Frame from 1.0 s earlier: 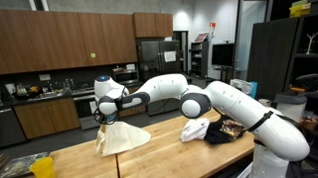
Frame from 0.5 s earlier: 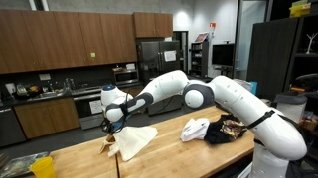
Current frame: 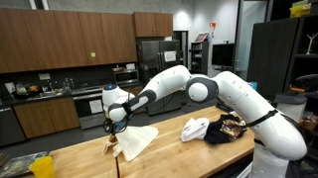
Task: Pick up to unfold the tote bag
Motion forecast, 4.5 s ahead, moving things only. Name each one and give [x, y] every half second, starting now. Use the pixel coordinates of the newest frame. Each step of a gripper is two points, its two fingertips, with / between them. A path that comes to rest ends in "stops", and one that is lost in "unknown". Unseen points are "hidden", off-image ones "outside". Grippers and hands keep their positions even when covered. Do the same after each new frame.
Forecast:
cream canvas tote bag: [133, 140] [137, 142] [142, 147] [147, 151] [151, 154] [148, 145] [139, 140] [137, 146] [131, 152] [131, 152]
gripper: [114, 134]/[114, 134] [119, 140]/[119, 141] [132, 161]/[132, 162] [149, 163]/[148, 164] [170, 159]/[170, 160] [165, 139]/[164, 139] [141, 131]/[141, 132] [117, 141]/[117, 141] [110, 149]/[109, 150] [111, 150]/[110, 151]

